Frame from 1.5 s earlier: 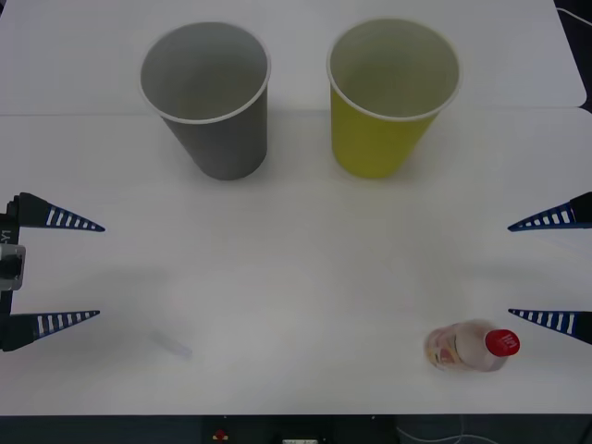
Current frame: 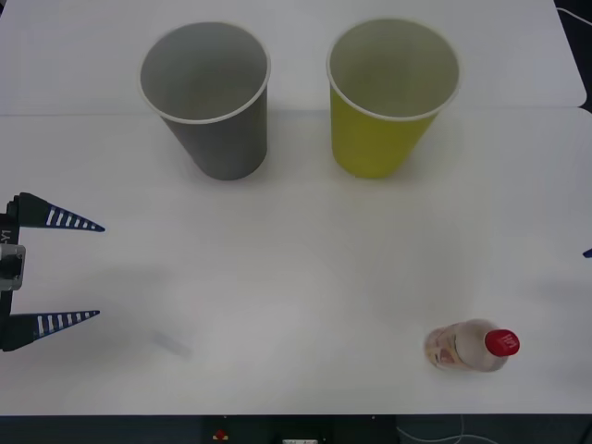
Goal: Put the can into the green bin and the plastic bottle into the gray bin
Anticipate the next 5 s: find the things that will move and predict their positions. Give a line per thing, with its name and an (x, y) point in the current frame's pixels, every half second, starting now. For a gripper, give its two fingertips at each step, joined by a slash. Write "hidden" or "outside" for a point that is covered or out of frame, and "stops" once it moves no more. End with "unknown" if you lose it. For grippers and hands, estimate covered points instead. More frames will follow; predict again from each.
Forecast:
plastic bottle with red cap: (469, 346) (469, 346) (469, 346) (469, 346) (469, 346) (469, 341) (468, 335) (465, 325) (457, 311) (439, 284) (423, 245)
right gripper: (583, 254)/(590, 337) (568, 277)/(575, 359) (552, 299)/(557, 381) (512, 302)/(510, 378) (483, 302)/(479, 377) (472, 310)/(468, 367) (465, 316)/(461, 358) (462, 313)/(458, 349) (457, 305)/(451, 337) (442, 278)/(432, 312) (424, 239)/(412, 270)

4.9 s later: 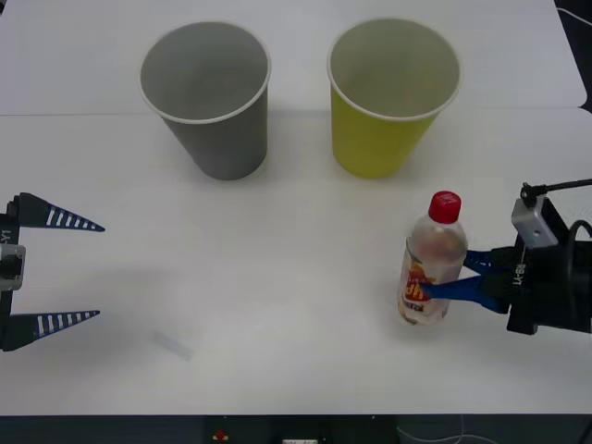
plastic bottle with red cap: (431, 263) (399, 198) (367, 133) (332, 68) (260, 11) (209, 23) (209, 58) (219, 96) (217, 99) (213, 100) (210, 101)
right gripper: (433, 256)/(421, 288) (401, 192)/(388, 221) (369, 127)/(355, 155) (334, 61)/(318, 86) (256, 6)/(241, 17) (205, 6)/(191, 23) (190, 4)/(180, 27) (184, 0)/(179, 27) (265, 0)/(255, 24) (358, 48)/(348, 101) (444, 107)/(436, 190)

